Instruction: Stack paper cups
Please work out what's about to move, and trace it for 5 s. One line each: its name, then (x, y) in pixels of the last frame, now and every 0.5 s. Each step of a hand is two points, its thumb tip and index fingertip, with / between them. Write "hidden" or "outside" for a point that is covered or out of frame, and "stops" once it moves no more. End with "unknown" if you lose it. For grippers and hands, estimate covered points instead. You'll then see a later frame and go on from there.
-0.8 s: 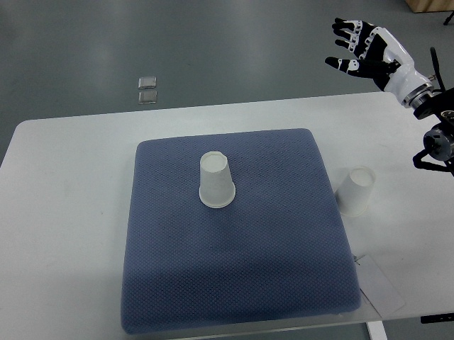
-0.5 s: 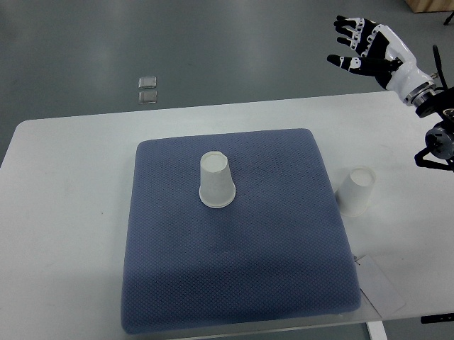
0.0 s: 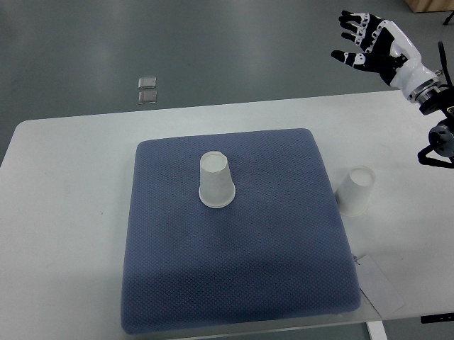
white and black robot hand: (331, 54)/(339, 18) (344, 46)/(353, 10) (357, 39)/(366, 1) (353, 76)/(343, 35) (367, 146)/(338, 120) (368, 162)/(340, 138) (370, 177)/(341, 156) (371, 193)/(342, 175) (366, 198)/(338, 179) (370, 195)/(343, 177) (369, 188)/(344, 171)

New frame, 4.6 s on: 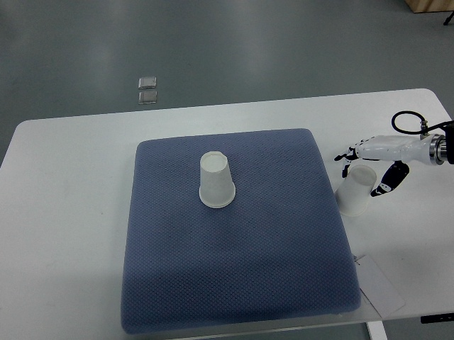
white paper cup: (355, 191) (354, 182) (354, 174) (311, 129) (230, 87) (184, 136) (203, 150) (213, 148) (215, 156) (216, 167) (216, 176)
white and black robot hand: (371, 195)/(344, 177) (369, 186)/(344, 169) (367, 177)/(345, 162) (325, 131)/(300, 117) (246, 87)/(213, 75) (197, 133)/(162, 127) (214, 147)/(182, 142) (223, 146)/(194, 141) (231, 145)/(200, 139) (238, 145)/(205, 138) (247, 142)/(211, 133)

